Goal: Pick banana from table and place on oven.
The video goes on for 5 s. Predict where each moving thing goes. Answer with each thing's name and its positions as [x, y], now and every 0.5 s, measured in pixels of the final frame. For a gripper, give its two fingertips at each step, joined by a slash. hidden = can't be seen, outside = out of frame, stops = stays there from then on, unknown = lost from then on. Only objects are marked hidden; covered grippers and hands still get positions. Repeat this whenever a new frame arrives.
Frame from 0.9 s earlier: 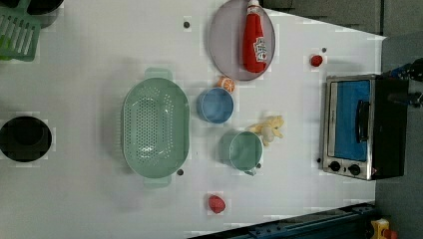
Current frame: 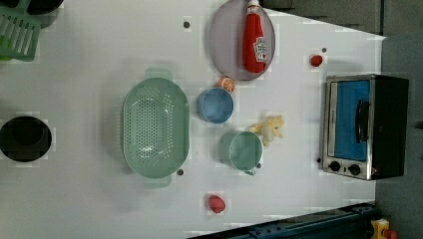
peeled toy banana: [268, 129] [268, 129] [268, 129] [268, 129] [268, 129] [283, 128] [314, 124] [401, 116] [418, 116] [402, 129] [397, 138]
robot gripper: [421, 100]/[415, 125] [351, 111]/[356, 134] [284, 121]/[300, 142] [269, 119]/[285, 139] [260, 122]/[272, 136] [275, 126]/[283, 133] [307, 122]/[316, 131] [403, 114]/[411, 127] outside [402, 125]/[412, 134] [401, 128]/[413, 141]

